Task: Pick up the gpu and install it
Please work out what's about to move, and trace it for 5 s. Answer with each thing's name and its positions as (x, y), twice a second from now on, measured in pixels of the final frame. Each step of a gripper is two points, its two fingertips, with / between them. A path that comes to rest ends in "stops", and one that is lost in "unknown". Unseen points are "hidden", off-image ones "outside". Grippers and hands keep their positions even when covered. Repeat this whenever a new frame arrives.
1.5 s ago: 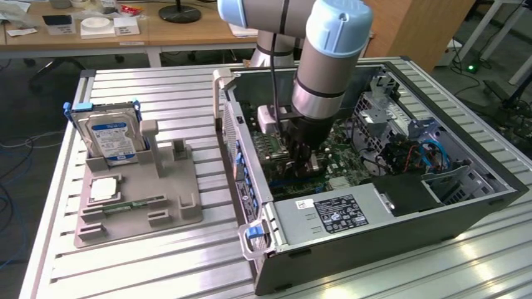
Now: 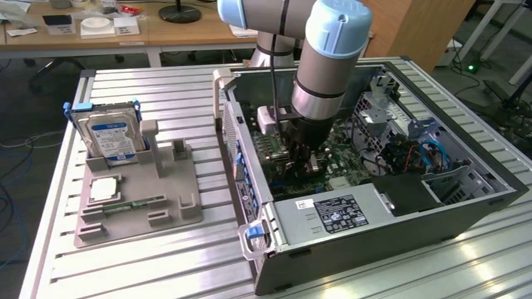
gripper: (291, 173)/(294, 180) (291, 171)/(295, 181) (293, 167)/(297, 177) (294, 162)/(299, 172) (296, 156)/(300, 166) (297, 153)/(302, 163) (298, 156)/(300, 160) stops

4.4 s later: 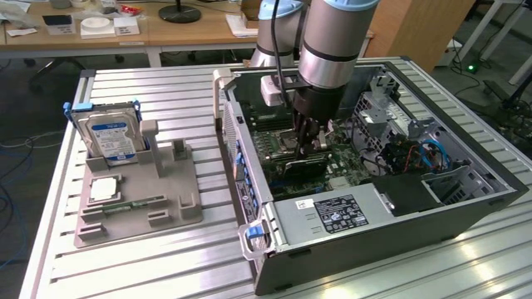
gripper: (299, 158)/(299, 158) (299, 158)/(299, 158) (296, 158)/(296, 158) (294, 158)/(294, 158) (294, 156)/(294, 156) (294, 155)/(294, 155) (294, 154)/(294, 154) (293, 154)/(293, 154) (288, 155)/(288, 155) (283, 156)/(283, 156) (281, 156)/(281, 156)

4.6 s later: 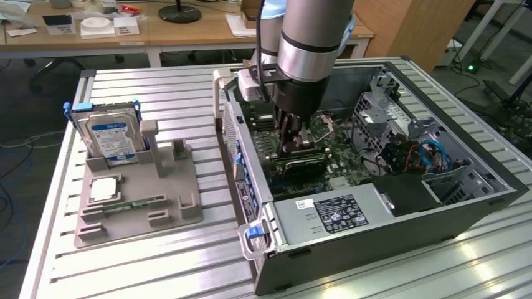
gripper: (282, 156)/(282, 156) (281, 155)/(281, 156) (279, 156)/(279, 156) (277, 156)/(277, 156) (273, 156)/(273, 156) (268, 157)/(268, 157) (265, 158)/(265, 158) (260, 159)/(260, 159) (258, 161)/(258, 161) (259, 163)/(259, 164) (261, 165)/(261, 166)

